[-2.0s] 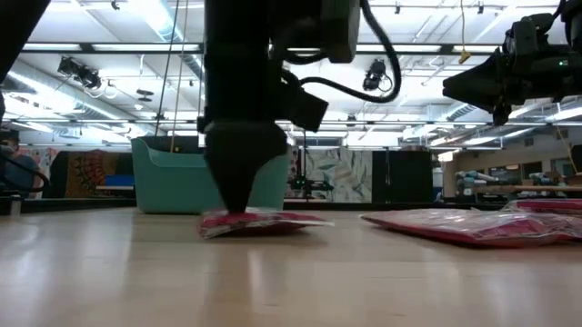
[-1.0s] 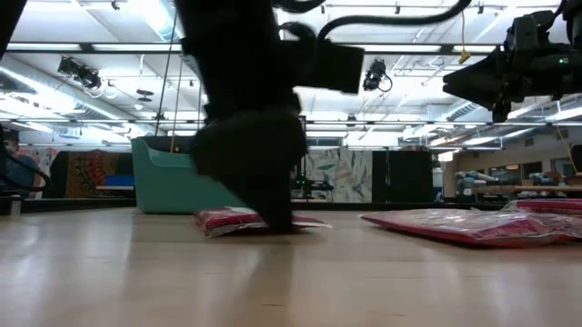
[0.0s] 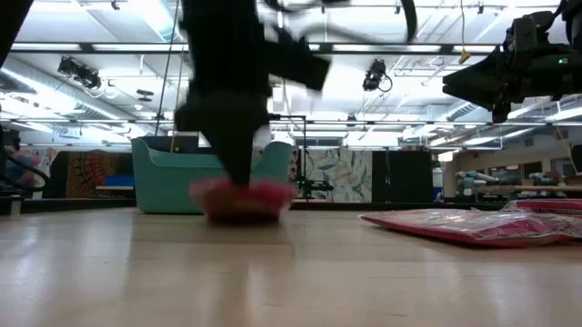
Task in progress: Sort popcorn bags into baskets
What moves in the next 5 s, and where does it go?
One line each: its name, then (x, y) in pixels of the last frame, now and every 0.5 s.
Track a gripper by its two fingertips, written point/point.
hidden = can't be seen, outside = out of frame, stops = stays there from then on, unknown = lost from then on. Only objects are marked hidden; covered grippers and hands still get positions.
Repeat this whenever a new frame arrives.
red popcorn bag: (243, 200) (214, 127) (220, 95) (197, 128) hidden hidden hidden hidden hidden hidden hidden
robot's left gripper: (245, 187)/(245, 188) (216, 69)/(216, 69) (219, 36)/(219, 36) (181, 98)/(181, 98) (232, 118)/(240, 118) (243, 95)/(249, 94) (231, 50)/(232, 45) (197, 65)/(194, 60) (191, 60)/(188, 57) (191, 67)/(188, 63) (190, 72)/(188, 67)
robot's right gripper: (442, 82)/(442, 90) (442, 82)/(442, 90) (442, 82)/(442, 90) (442, 82)/(442, 90) (442, 82)/(442, 90) (442, 82)/(442, 90) (441, 83)/(441, 92) (446, 43)/(443, 55) (410, 84)/(410, 94) (408, 160)/(413, 165) (440, 198)/(450, 202)

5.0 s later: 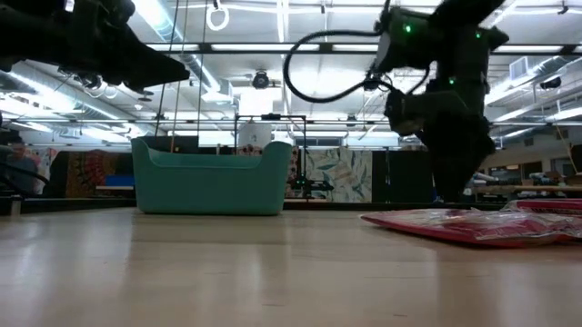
red popcorn bag: (475, 226) (480, 224) (471, 215) (367, 197) (262, 159) (268, 154) (283, 147) (292, 143) (277, 148) (260, 120) (253, 112)
robot's left gripper: (190, 72)/(188, 67) (189, 76)/(187, 71) (189, 79)/(186, 74) (186, 78)/(181, 72) (187, 81)/(182, 75) (204, 84)/(197, 71) (231, 108)/(231, 101) (240, 120)/(242, 117) (236, 104)/(240, 102) (242, 109)/(240, 101) (243, 100)/(242, 97)
robot's right gripper: (440, 198)/(450, 202) (428, 219)/(440, 226) (434, 225)/(434, 226) (331, 155)/(331, 155) (289, 99)/(289, 99) (289, 98)/(289, 98) (282, 80)/(282, 80) (280, 76)/(280, 76) (282, 79)/(282, 79) (272, 42)/(272, 42) (271, 31)/(272, 35)

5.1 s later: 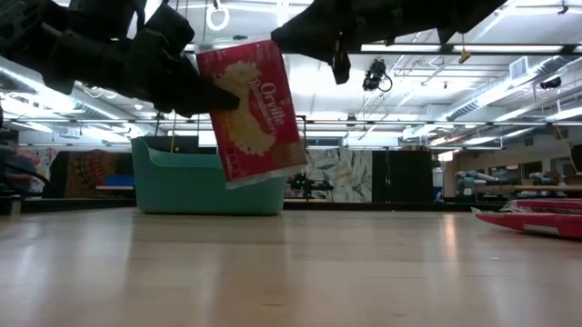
red popcorn bag: (252, 112) (227, 94) (203, 100) (196, 128) (206, 156) (211, 186) stops
robot's left gripper: (242, 101)/(242, 100) (220, 85)/(220, 84) (200, 92)/(201, 91) (196, 124)/(195, 124) (219, 144)/(214, 144) (243, 106)/(240, 108) (245, 105)/(241, 101) (256, 67)/(252, 63) (222, 76)/(216, 73) (215, 84)/(209, 79) (207, 101)/(200, 96)
robot's right gripper: (274, 37)/(275, 43) (320, 58)/(322, 66) (332, 87)/(334, 90) (341, 96)/(343, 99) (347, 104)/(348, 108) (360, 111)/(361, 113) (371, 109)/(374, 111) (402, 151)/(403, 150) (502, 174)/(508, 173) (545, 205)/(547, 196) (540, 220)/(543, 209)

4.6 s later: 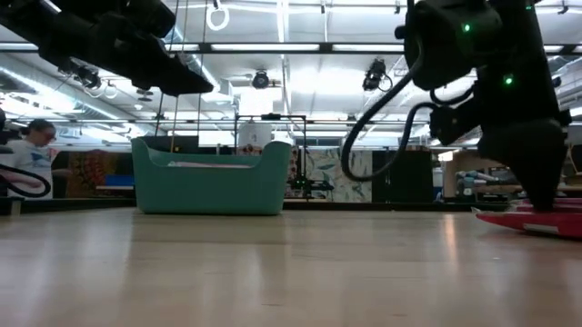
red popcorn bag: (562, 206) (565, 206) (495, 179) (376, 134) (322, 136) (283, 150) (245, 163) stops
robot's left gripper: (214, 86)/(208, 82) (207, 101)/(200, 96) (206, 104)/(198, 100) (196, 74)/(186, 69) (168, 61)/(156, 52) (162, 75)/(150, 62) (162, 73)/(150, 61) (166, 74)/(156, 66) (171, 53)/(161, 46) stops
robot's right gripper: (546, 212)/(548, 202) (542, 223)/(544, 213) (499, 193)/(499, 192) (342, 90)/(342, 90) (245, 40)/(246, 40) (250, 75)/(251, 75) (243, 77)/(247, 82) (331, 138)/(335, 139) (482, 177)/(487, 172) (512, 212)/(524, 204) (512, 222)/(517, 218)

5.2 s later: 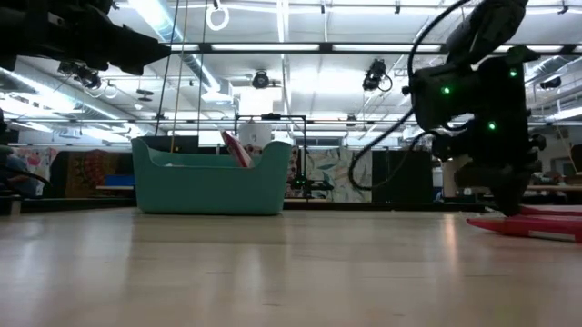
red popcorn bag: (551, 215) (420, 162) (290, 97) (261, 125) (253, 148) (248, 162) stops
red popcorn bag: (546, 228) (546, 228) (546, 228) (546, 228) (546, 228) (546, 228) (546, 228) (549, 227) (514, 207) (392, 150) (293, 108)
robot's left gripper: (171, 49)/(161, 43) (171, 49)/(161, 43) (170, 56)/(160, 47) (169, 64)/(159, 56) (168, 68)/(158, 59) (167, 71)/(157, 63) (168, 68)/(158, 60) (168, 66)/(158, 59) (168, 66)/(158, 59) (169, 65)/(158, 58) (169, 61)/(159, 53)
robot's right gripper: (506, 216)/(507, 216) (367, 123)/(367, 123) (273, 41)/(274, 41) (253, 95)/(256, 95) (264, 101)/(270, 101) (401, 157)/(402, 159) (456, 192)/(453, 189) (486, 230)/(478, 223) (461, 217)/(461, 217) (326, 86)/(326, 86) (261, 41)/(261, 41)

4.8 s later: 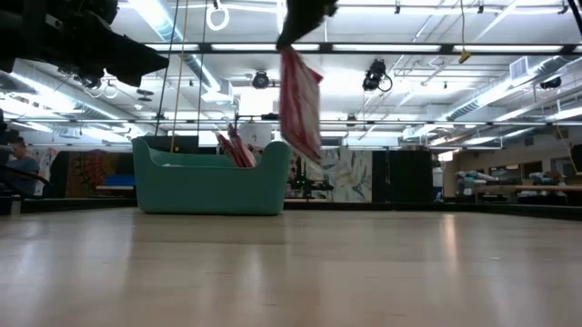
red popcorn bag: (300, 107) (283, 109) (266, 120) (253, 158) stops
robot's left gripper: (169, 61)/(159, 53) (169, 61)/(159, 54) (168, 67)/(158, 59) (170, 52)/(160, 44) (159, 45)/(148, 37) (155, 39)/(142, 29) (160, 48)/(152, 40) (155, 49)/(147, 41) (152, 51)/(145, 43) (152, 44)/(144, 38) (152, 44)/(144, 38)
robot's right gripper: (281, 49)/(281, 49) (249, 38)/(249, 38) (258, 73)/(258, 73) (269, 95)/(273, 95) (328, 96)/(333, 95) (368, 82)/(372, 87) (404, 80)/(406, 88) (423, 88)/(424, 96) (431, 97)/(431, 106) stops

